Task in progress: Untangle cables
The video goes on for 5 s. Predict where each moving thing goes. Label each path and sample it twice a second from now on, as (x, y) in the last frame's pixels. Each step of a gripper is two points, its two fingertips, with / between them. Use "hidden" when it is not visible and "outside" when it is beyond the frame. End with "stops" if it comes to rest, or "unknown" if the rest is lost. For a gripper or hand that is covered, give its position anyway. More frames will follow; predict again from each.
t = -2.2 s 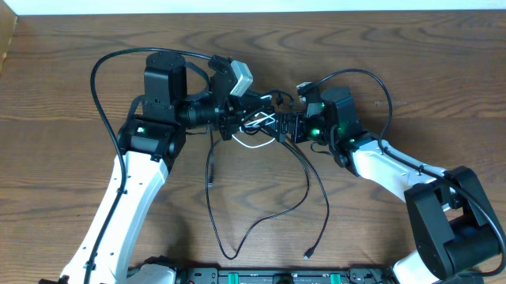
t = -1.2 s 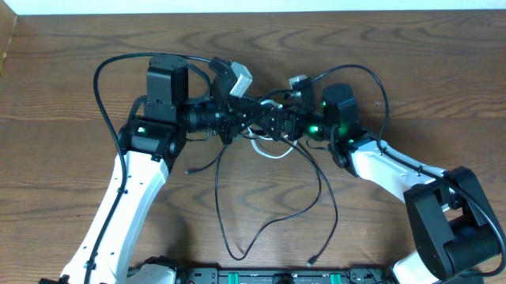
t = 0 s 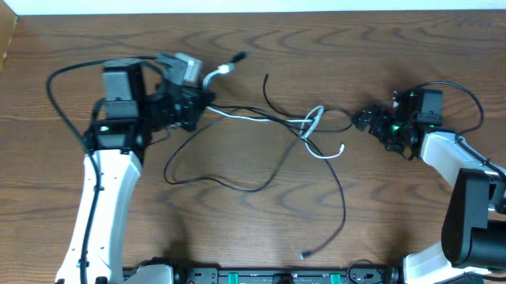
long black cable: (259, 158) (231, 171) (232, 172) (232, 173) (232, 174) (232, 174) (232, 173) (239, 171) (243, 175) (244, 178) (241, 175)
white cable: (275, 120) (233, 136) (239, 139) (245, 141) (247, 142) (247, 142) (249, 138) (255, 123) (260, 133) (264, 142) (267, 139)
short black cable: (261, 115) (210, 130) (213, 138) (217, 145) (218, 147) (218, 147) (221, 143) (244, 120) (251, 125) (258, 130) (260, 131)
robot's left gripper: (214, 94)/(216, 95) (182, 103)/(183, 103) (169, 114)/(197, 117) (196, 117)/(224, 126) (229, 122)/(256, 135) (238, 124)/(265, 140) (254, 133)/(255, 134) (253, 116)/(254, 117) (266, 132)/(267, 133) (267, 135)/(268, 136) (266, 119)/(267, 120)
robot's right gripper: (354, 118)/(379, 135) (338, 117)/(359, 128) (301, 129)/(322, 129) (301, 129)/(322, 128) (303, 129)/(325, 129) (305, 128)/(329, 128) (305, 127)/(329, 128) (295, 90)/(308, 80) (272, 89)/(280, 82) (277, 111)/(285, 113) (287, 131)/(297, 132)

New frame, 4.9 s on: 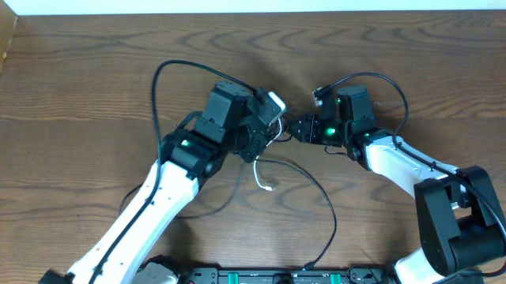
long black cable: (241, 177) (241, 170) (240, 166) (236, 160) (238, 162) (243, 164) (242, 164) (216, 167) (216, 169) (236, 166) (274, 156)
white cable: (266, 142) (273, 126) (263, 113) (246, 95) (240, 92) (245, 91) (242, 91) (186, 110) (150, 116) (124, 121) (102, 132)
short black cable: (259, 133) (263, 123) (257, 109) (241, 96) (236, 94) (239, 93) (237, 93) (181, 104) (142, 107) (116, 114) (100, 129)
robot's left gripper: (266, 125)/(267, 126) (261, 109)/(263, 110) (256, 98)/(257, 100) (221, 74)/(223, 75) (224, 69)/(226, 70) (232, 71)/(233, 71) (231, 70)/(233, 70) (148, 61)/(150, 60) (86, 84)/(87, 82) (70, 93)/(72, 92) (39, 108)/(40, 106)
robot's right gripper: (286, 127)/(296, 129) (289, 136)/(299, 138) (279, 136)/(296, 135) (282, 106)/(300, 102) (248, 123)/(258, 106) (226, 144)/(233, 125) (230, 136)/(230, 136) (239, 148)/(239, 148) (269, 147)/(269, 147) (313, 144)/(313, 144) (394, 136)/(394, 136)

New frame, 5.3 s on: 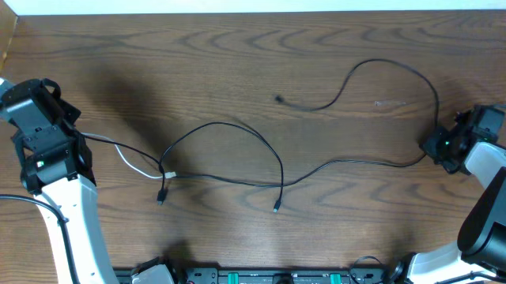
long black cable: (296, 150) (295, 152) (290, 154) (299, 158) (312, 162) (323, 162) (330, 159) (333, 159) stops
white cable: (89, 138) (120, 126) (180, 123) (212, 128) (235, 134) (258, 128) (271, 113) (275, 108) (281, 105) (284, 103) (278, 103)
short black cable: (91, 139) (118, 129) (168, 127) (201, 129) (230, 133) (256, 127) (271, 113) (274, 108) (280, 106) (282, 103) (277, 104)
robot's left gripper: (35, 112)/(36, 110) (88, 89)/(89, 88) (176, 87)/(178, 87) (239, 116)/(240, 117) (266, 129)/(266, 130) (246, 113)/(260, 131) (226, 108)/(249, 125) (238, 105)/(262, 130) (259, 99)/(278, 130) (262, 99)/(280, 131) (275, 116)/(276, 117)
robot's right gripper: (427, 145)/(427, 145) (382, 123)/(407, 139) (318, 122)/(340, 120) (267, 135)/(281, 114) (262, 130)/(269, 116) (273, 118)/(273, 118) (291, 106)/(291, 106) (292, 96)/(292, 96) (292, 99)/(292, 99) (292, 97)/(292, 97) (284, 101)/(284, 101)

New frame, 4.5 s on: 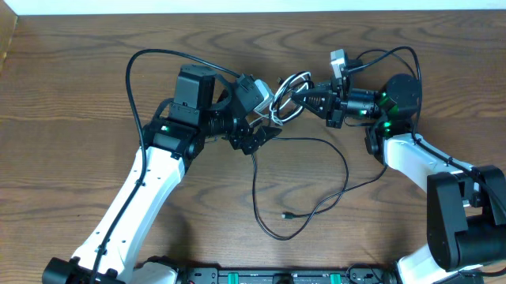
long black cable: (337, 159) (336, 160) (336, 160) (336, 160) (336, 160) (330, 155) (323, 151) (309, 154) (306, 158) stops
white cable: (284, 103) (278, 103) (279, 102) (280, 100) (281, 99) (285, 103) (288, 116) (283, 123) (278, 119) (268, 115) (266, 115)
short black cable: (282, 103) (277, 104) (278, 103) (278, 102) (279, 101) (284, 103) (287, 115) (295, 124) (296, 122) (292, 118) (290, 118)
robot's left gripper: (262, 99)/(280, 131) (275, 116)/(276, 117) (272, 110)/(279, 123) (270, 105)/(281, 128) (275, 115)/(276, 116) (257, 104)/(258, 105) (241, 97)/(242, 98) (218, 92)/(220, 92) (205, 89)/(206, 89) (204, 97)/(206, 97) (215, 101)/(216, 102)
robot's right gripper: (292, 97)/(292, 97) (284, 101)/(284, 101) (292, 94)/(292, 94) (292, 93)/(292, 93) (286, 97)/(286, 97) (308, 97)/(308, 97) (311, 115)/(311, 115) (331, 146)/(331, 146) (342, 142)/(352, 145) (318, 120)/(337, 122) (282, 126)/(301, 119)

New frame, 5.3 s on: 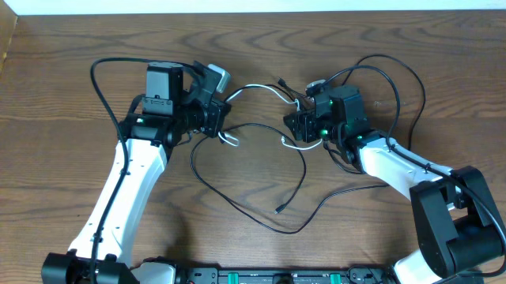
white cable: (266, 115) (274, 117) (274, 118) (277, 110) (284, 104) (293, 119) (300, 130) (291, 141) (281, 145) (273, 140) (262, 129)
short black cable: (289, 118) (293, 118) (293, 118) (291, 112) (289, 106) (291, 114) (295, 125) (286, 135) (278, 139) (271, 135) (261, 131)
robot's left gripper: (228, 106)/(229, 107) (247, 113)/(248, 114) (246, 119)/(247, 120) (239, 118)/(247, 123) (228, 110)/(254, 126) (235, 98)/(260, 116) (257, 95)/(276, 118) (258, 96)/(277, 119) (258, 96)/(277, 119) (269, 106)/(270, 107) (268, 103)/(269, 104)
robot's right gripper: (285, 119)/(304, 113) (292, 113)/(308, 110) (297, 111)/(303, 110) (303, 100)/(303, 100) (294, 84)/(294, 84) (306, 98)/(306, 98) (312, 112)/(312, 112) (296, 128)/(296, 128) (287, 132)/(287, 132) (282, 133)/(282, 133) (280, 135)/(281, 101)

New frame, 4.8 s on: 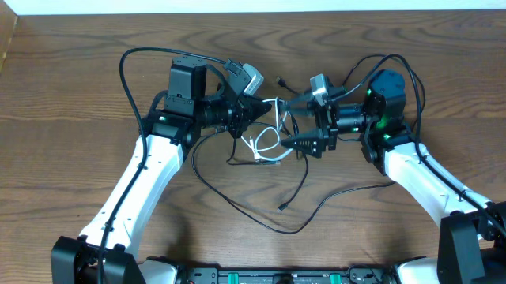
white cable: (266, 134) (256, 122) (259, 126) (262, 131) (265, 135) (279, 117) (293, 101) (285, 104) (277, 112) (272, 114) (267, 115)
short black cable: (265, 134) (255, 126) (258, 127) (261, 128) (264, 129) (280, 115) (294, 102) (288, 105) (278, 114) (274, 116) (270, 118)
robot's left gripper: (269, 105)/(270, 106) (253, 95)/(254, 96) (268, 104)/(268, 106) (269, 109)/(269, 111) (269, 110)/(269, 112) (254, 84)/(267, 115) (239, 81)/(254, 106) (266, 89)/(275, 126) (271, 95)/(278, 121) (273, 106)/(274, 108) (264, 101)/(264, 102)
robot's right gripper: (282, 141)/(279, 110) (292, 109)/(303, 84) (294, 107)/(309, 81) (293, 127)/(298, 92) (283, 118)/(283, 118) (298, 104)/(298, 104) (315, 90)/(315, 90) (305, 96)/(305, 96) (290, 105)/(290, 105) (287, 112)/(293, 99) (296, 117)/(313, 93)

